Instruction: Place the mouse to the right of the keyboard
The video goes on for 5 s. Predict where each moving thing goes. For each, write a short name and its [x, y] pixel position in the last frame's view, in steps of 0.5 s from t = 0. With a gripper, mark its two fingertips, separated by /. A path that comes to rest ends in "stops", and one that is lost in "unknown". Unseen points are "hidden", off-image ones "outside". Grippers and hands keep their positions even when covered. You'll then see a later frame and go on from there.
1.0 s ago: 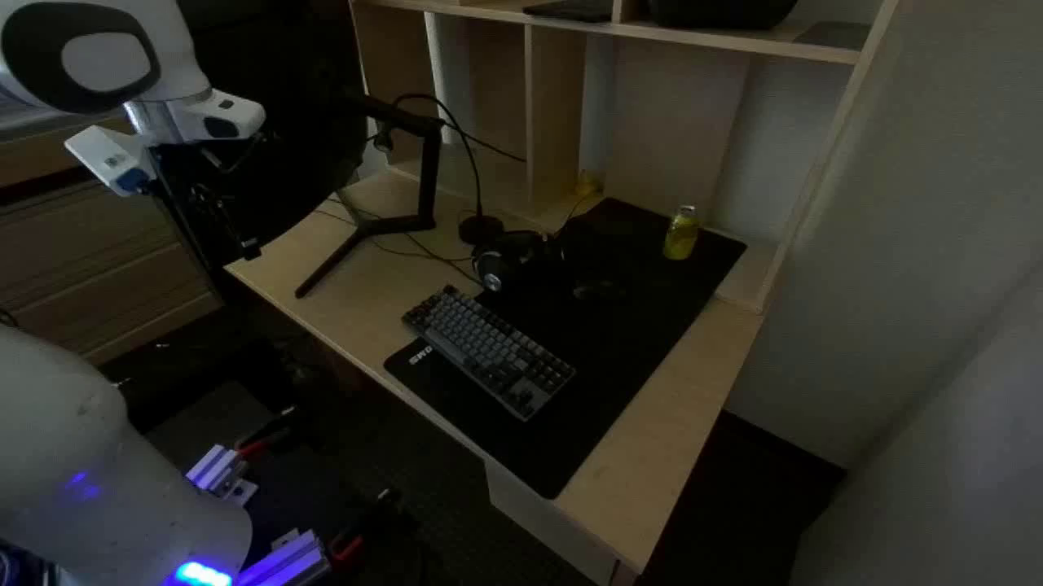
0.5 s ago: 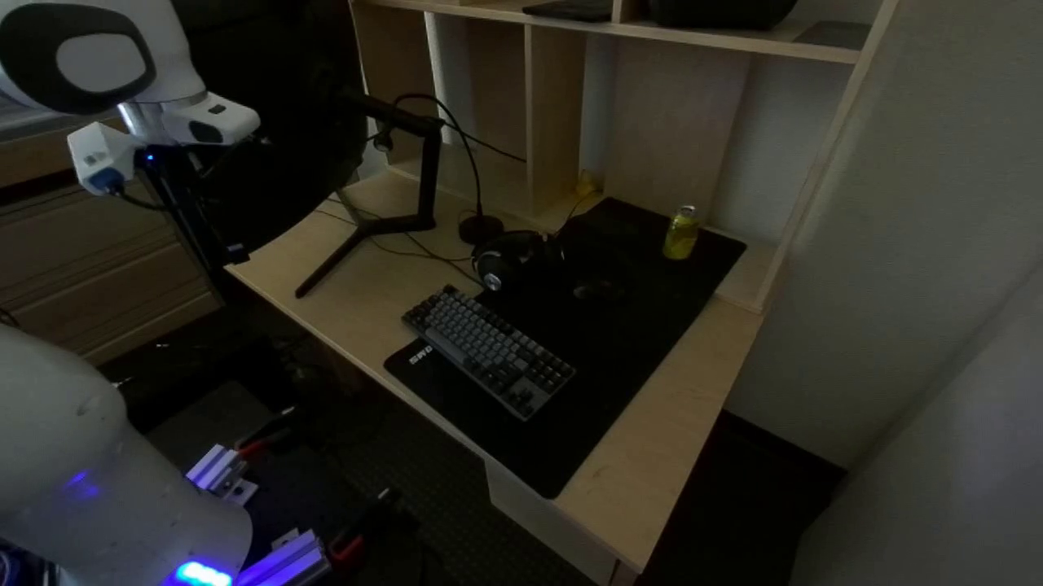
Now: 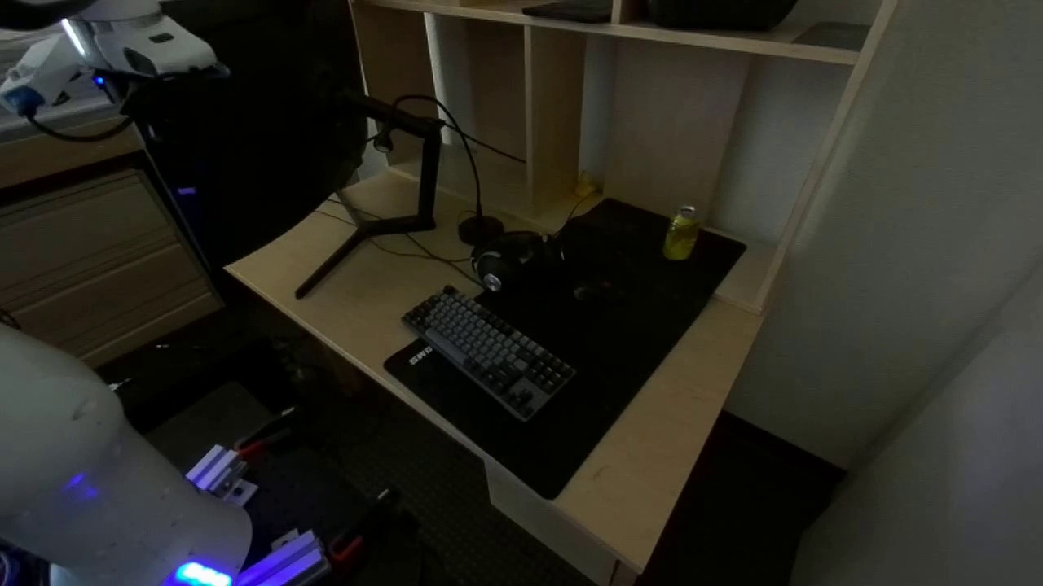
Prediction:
gripper: [204, 202]/[204, 168] [267, 220]/[276, 187] [357, 231]/[382, 186] [422, 231]/[449, 193] [473, 189]/[508, 160] [518, 204]/[540, 174] [610, 222]/[620, 193] [592, 261]/[593, 236] [590, 274]/[589, 250] [581, 285]/[586, 262] [592, 290]/[598, 267]

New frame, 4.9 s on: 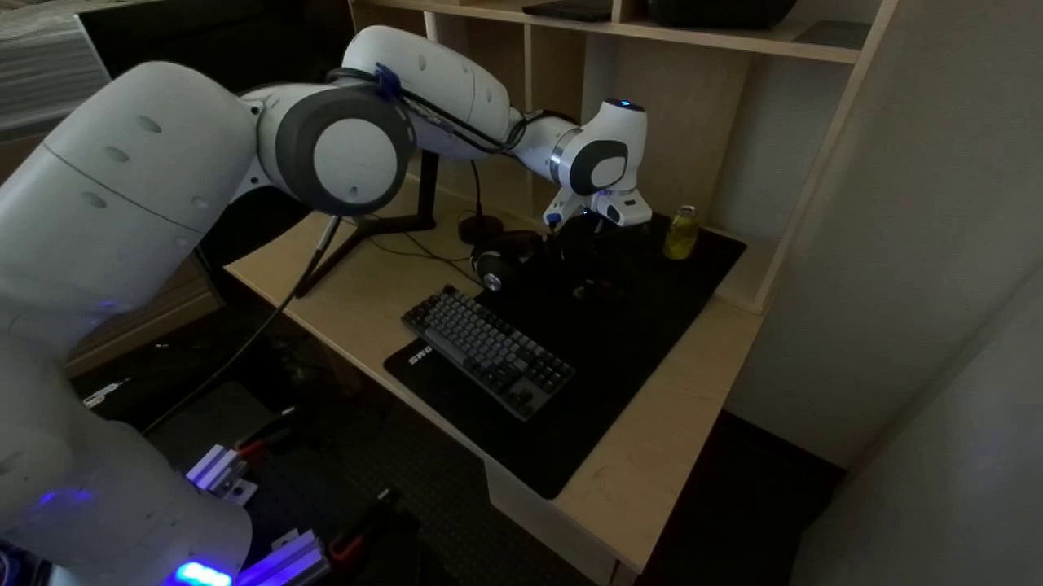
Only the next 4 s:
black computer mouse: [598, 291] [598, 291] [598, 291] [598, 291] [610, 290] [644, 305] [644, 328] [646, 387] [647, 430]
gripper: [591, 291]/[598, 268] [592, 300]/[601, 277] [595, 305]/[604, 281] [595, 306]/[603, 286] [613, 298]/[617, 278] [666, 324]/[655, 299] [664, 340]/[649, 315] [665, 440]/[637, 413] [668, 443]/[637, 417]

